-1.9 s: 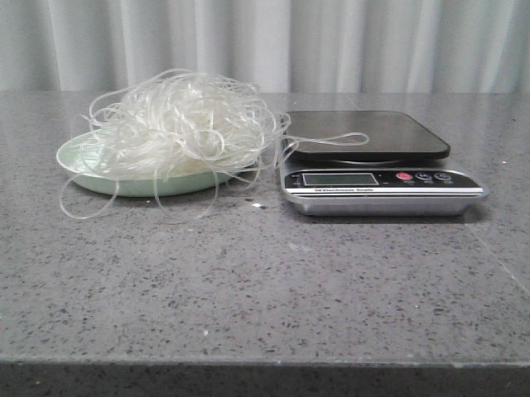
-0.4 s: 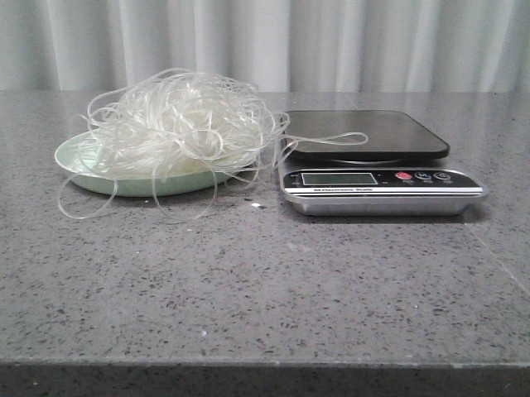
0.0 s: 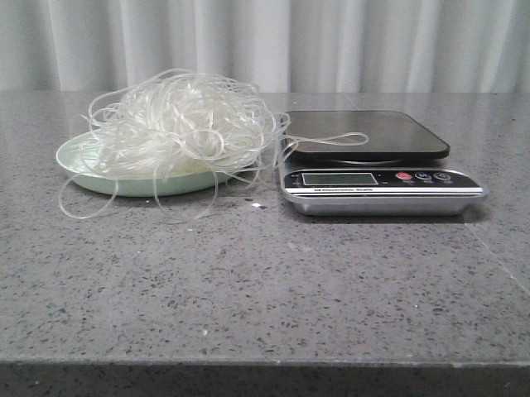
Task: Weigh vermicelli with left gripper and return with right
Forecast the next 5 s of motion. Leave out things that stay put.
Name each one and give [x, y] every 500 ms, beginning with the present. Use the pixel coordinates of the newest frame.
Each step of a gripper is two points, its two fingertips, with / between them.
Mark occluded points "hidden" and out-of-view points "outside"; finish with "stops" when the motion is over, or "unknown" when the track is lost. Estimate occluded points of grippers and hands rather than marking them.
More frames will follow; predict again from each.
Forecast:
white vermicelli bundle: [185, 129] [185, 129] [185, 129] [185, 132] [185, 135] [176, 127] [169, 107] [218, 19] [272, 13] [309, 47] [346, 81]
left gripper: outside outside outside outside [154, 132]/[215, 155] [150, 107]/[196, 128] [151, 56]/[184, 73] outside outside outside [326, 18]/[374, 15]

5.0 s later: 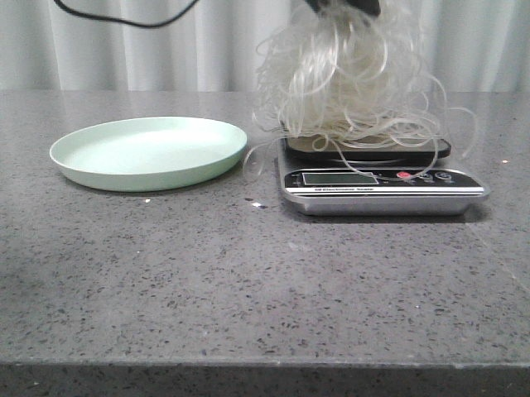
white vermicelli bundle: [348, 83] [346, 96] [349, 93] [360, 103] [364, 108] [364, 108] [364, 108] [364, 108] [364, 108] [364, 109] [362, 112]
left gripper: [326, 18]/[374, 15] [328, 47]/[378, 47] [322, 41]/[394, 22] outside outside outside outside outside outside outside outside
right gripper: outside outside outside outside outside outside outside outside outside [382, 49]/[456, 60] [380, 103]/[440, 99]

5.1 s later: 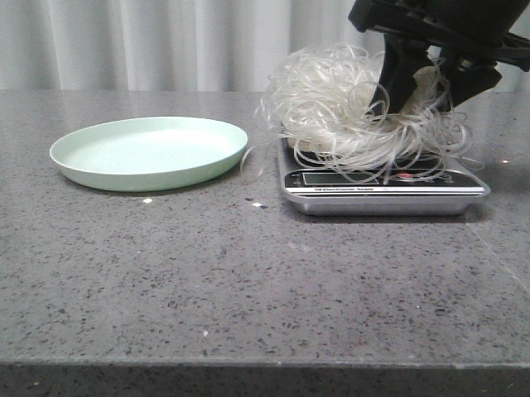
white vermicelli bundle: [362, 112] [351, 72] [340, 32] [300, 10] [218, 31] [143, 81] [142, 109] [144, 112] [149, 113] [153, 119] [155, 124]
right gripper: [379, 117]/[436, 109] outside outside outside outside outside [138, 76]/[182, 66] [142, 79]/[185, 69] [119, 65]/[203, 60] [142, 1]/[210, 18] outside

